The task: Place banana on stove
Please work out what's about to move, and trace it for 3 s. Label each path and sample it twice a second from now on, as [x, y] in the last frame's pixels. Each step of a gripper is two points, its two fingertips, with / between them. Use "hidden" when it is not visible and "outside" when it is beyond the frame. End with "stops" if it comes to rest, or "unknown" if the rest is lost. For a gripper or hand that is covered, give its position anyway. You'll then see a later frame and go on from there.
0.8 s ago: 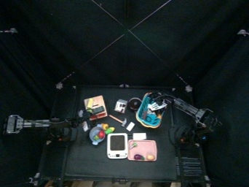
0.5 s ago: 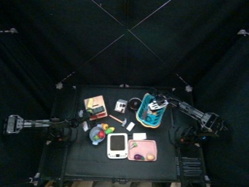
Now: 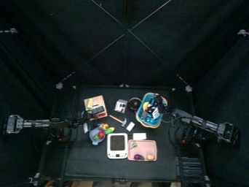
yellow toy banana: [146, 107] [138, 114] [124, 136] [120, 141] [118, 142] [117, 143] [117, 146]
left gripper: [99, 127]/[98, 118] [102, 132]/[102, 121] [101, 137]/[102, 127] [100, 139]/[102, 130] [99, 141]/[102, 132] stops
right gripper: [147, 109]/[148, 105] [137, 116]/[139, 112] [124, 138]/[124, 134] [120, 143]/[120, 139] [118, 143]/[118, 139] [116, 144]/[117, 139] [116, 145]/[116, 136]

